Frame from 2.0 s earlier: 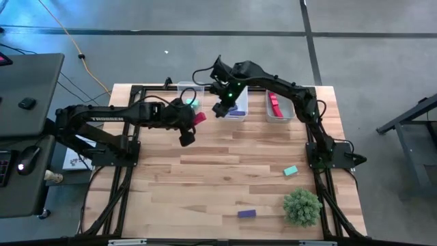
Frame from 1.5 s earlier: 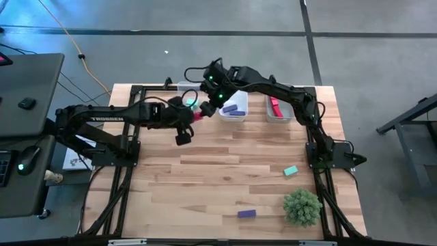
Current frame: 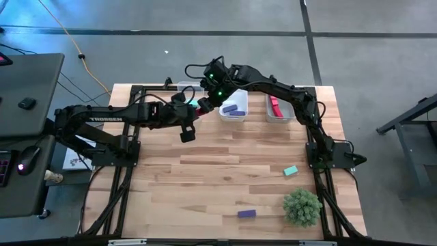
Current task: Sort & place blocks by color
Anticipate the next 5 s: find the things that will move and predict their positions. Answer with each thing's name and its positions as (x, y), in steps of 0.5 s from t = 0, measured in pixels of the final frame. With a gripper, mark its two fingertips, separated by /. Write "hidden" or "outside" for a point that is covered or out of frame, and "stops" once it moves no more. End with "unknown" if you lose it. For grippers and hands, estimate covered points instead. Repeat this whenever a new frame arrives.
red block: (199, 112) (204, 114) hidden hidden hidden hidden hidden (283, 114) (284, 114) (284, 114) hidden
robot's right gripper: (200, 113)/(203, 111) (204, 114)/(207, 112) (225, 114)/(229, 111) (236, 107)/(238, 103) (251, 104)/(253, 100) (272, 102)/(276, 99) (279, 106)/(283, 104) (279, 110)/(283, 109) (279, 113)/(285, 111) (282, 112)/(288, 109) (278, 127)/(284, 123)

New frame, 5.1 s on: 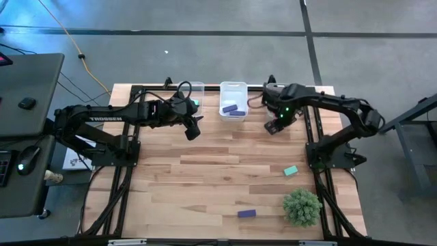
robot's right gripper: (278, 131)/(284, 127) (280, 146)/(284, 140) (288, 155)/(290, 144) (296, 160)/(296, 149) (296, 170)/(294, 159) (297, 174)/(295, 163) (292, 175)/(290, 164) (289, 175)/(288, 168) (286, 175)/(286, 171) (268, 173)/(269, 169) (243, 152)/(245, 148)

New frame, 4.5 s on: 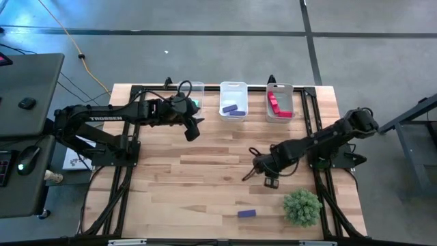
robot's left gripper: (201, 112)/(204, 118) (201, 111)/(204, 116) (208, 114)/(209, 120) (211, 122)/(210, 128) (212, 126)/(210, 132) (213, 124)/(211, 130) (214, 121)/(213, 128) (216, 121)/(215, 127) (216, 127)/(216, 129) stops
robot's right gripper: (268, 173)/(269, 169) (243, 152)/(245, 148) (224, 136)/(226, 133) (217, 134)/(219, 130) (215, 134)/(215, 130) (213, 131)/(214, 127) (212, 129)/(213, 125) stops

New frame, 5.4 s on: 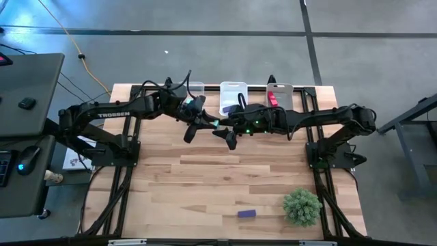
teal block: (213, 123) (210, 113) hidden hidden hidden hidden hidden (183, 111) stops
robot's left gripper: (217, 127)/(217, 127) (214, 117)/(214, 117) (200, 98)/(200, 99) (192, 99)/(192, 99) (191, 104)/(191, 104) (190, 104)/(191, 105) (189, 102)/(191, 106) (187, 104)/(191, 108) (191, 123)/(194, 127) (192, 138)/(195, 142) (191, 148)/(194, 152)
robot's right gripper: (213, 132)/(216, 123) (215, 128)/(219, 120) (215, 126)/(220, 119) (215, 124)/(220, 117) (215, 125)/(221, 117) (216, 131)/(221, 124) (221, 153)/(224, 145) (231, 179)/(232, 169) (241, 201)/(241, 189) (246, 214)/(245, 201) (250, 219)/(249, 207)

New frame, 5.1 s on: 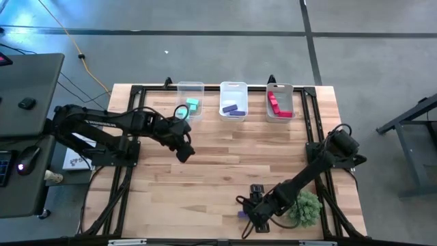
robot's left gripper: (191, 149)/(194, 153) (191, 150)/(194, 154) (191, 150)/(195, 153) (192, 142)/(196, 146) (192, 126)/(196, 130) (189, 112)/(192, 116) (186, 104)/(189, 108) stops
robot's right gripper: (250, 219)/(249, 206) (252, 222)/(250, 209) (250, 216)/(250, 209) (249, 210)/(249, 206) (239, 180)/(239, 176) (224, 141)/(225, 137) (223, 102)/(225, 99) (233, 86)/(235, 84) (232, 101)/(235, 99) (233, 111)/(236, 109) (232, 111)/(237, 108)

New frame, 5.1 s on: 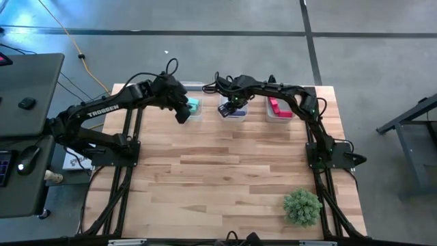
robot's left gripper: (188, 102)/(191, 107) (190, 108)/(192, 113) (175, 116)/(177, 121) (172, 121)/(173, 126) stops
robot's right gripper: (232, 111)/(237, 107) (227, 102)/(232, 98) (217, 87)/(222, 82) (218, 81)/(223, 76) (221, 79)/(225, 73) (237, 88)/(241, 82) (265, 101)/(268, 96) (275, 119)/(276, 113) (275, 134)/(275, 128) (272, 142)/(272, 136) (272, 142)/(272, 136)

